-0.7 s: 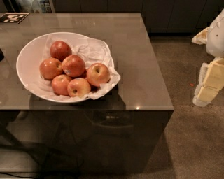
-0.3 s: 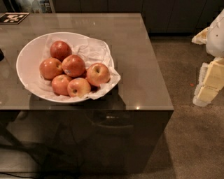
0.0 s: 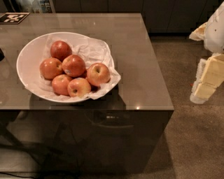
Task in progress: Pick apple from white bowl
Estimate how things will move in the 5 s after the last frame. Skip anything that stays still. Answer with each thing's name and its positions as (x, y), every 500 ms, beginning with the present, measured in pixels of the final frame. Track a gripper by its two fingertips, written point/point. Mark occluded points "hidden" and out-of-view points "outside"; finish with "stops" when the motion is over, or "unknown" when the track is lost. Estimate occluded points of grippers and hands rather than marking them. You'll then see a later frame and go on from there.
robot gripper with yellow fingers: (196, 101)/(190, 37) (181, 91)/(168, 21) (169, 86)/(153, 8) (153, 82)/(139, 0) (125, 76)/(118, 0) (93, 69)/(93, 2) (83, 65)/(86, 9) (74, 58)/(79, 12) (67, 56)/(74, 16) (63, 59)/(70, 22) (59, 66)/(67, 30)

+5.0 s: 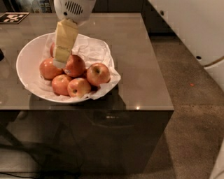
red apple with sticker: (73, 66) (73, 66) (73, 66) (73, 66) (73, 66) (73, 66) (73, 66) (73, 66) (73, 65) (75, 61) (79, 49)
robot gripper with yellow fingers: (59, 66)/(67, 30) (62, 71)/(69, 36) (65, 76)/(72, 43) (69, 80)/(76, 48) (71, 80)/(78, 49) (71, 81)/(78, 51) (71, 80)/(77, 54) (71, 77)/(76, 57) (72, 75)/(76, 60) (73, 71)/(77, 55) (76, 59)/(82, 42)

